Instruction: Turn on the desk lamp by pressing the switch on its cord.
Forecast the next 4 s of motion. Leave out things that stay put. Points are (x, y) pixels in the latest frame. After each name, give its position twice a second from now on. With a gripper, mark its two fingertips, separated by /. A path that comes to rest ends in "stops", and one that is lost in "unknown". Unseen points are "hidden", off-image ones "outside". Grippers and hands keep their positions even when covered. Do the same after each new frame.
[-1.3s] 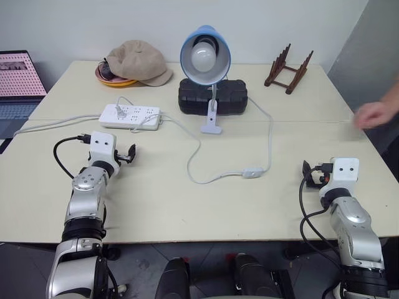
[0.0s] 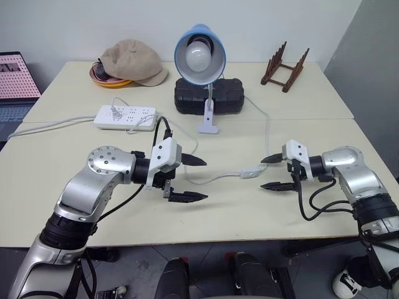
white inline cord switch: (250, 173) (250, 173) (249, 171) (244, 142) (237, 159) (238, 161) (237, 162) (236, 157) (239, 159)
left gripper: (208, 196)/(207, 164) (209, 193)/(207, 161) (211, 188)/(209, 156) (219, 169)/(208, 154) (236, 159)/(226, 151) (237, 164)/(229, 155) (235, 162)/(230, 157) (229, 167)/(225, 162) (202, 173)/(190, 152)
right gripper: (260, 186)/(261, 161) (256, 180)/(256, 164) (254, 175)/(255, 169) (249, 149)/(251, 146) (245, 168)/(247, 163) (246, 169)/(248, 164) (245, 171)/(247, 165) (243, 166)/(246, 161) (245, 165)/(247, 159)

